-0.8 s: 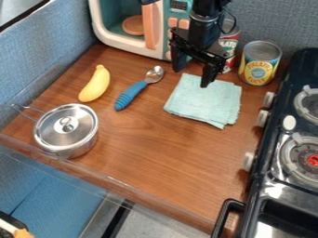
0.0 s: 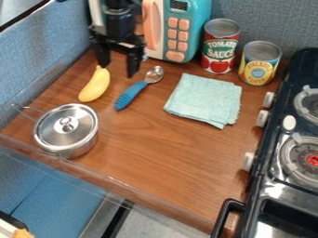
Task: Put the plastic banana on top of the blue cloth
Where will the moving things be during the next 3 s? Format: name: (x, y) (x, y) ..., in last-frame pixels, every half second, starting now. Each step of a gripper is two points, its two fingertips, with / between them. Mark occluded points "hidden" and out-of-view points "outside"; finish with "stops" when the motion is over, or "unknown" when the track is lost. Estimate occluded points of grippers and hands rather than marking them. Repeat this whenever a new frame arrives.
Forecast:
yellow plastic banana: (96, 85) (93, 84) (91, 84) (90, 84) (111, 68) (158, 67) (204, 94)
black robot gripper: (103, 67)/(131, 77) (93, 75)/(117, 84) (82, 84)/(103, 92) (80, 88)/(98, 95) (102, 73)/(119, 78) (149, 71)/(168, 78) (194, 97)/(212, 106)

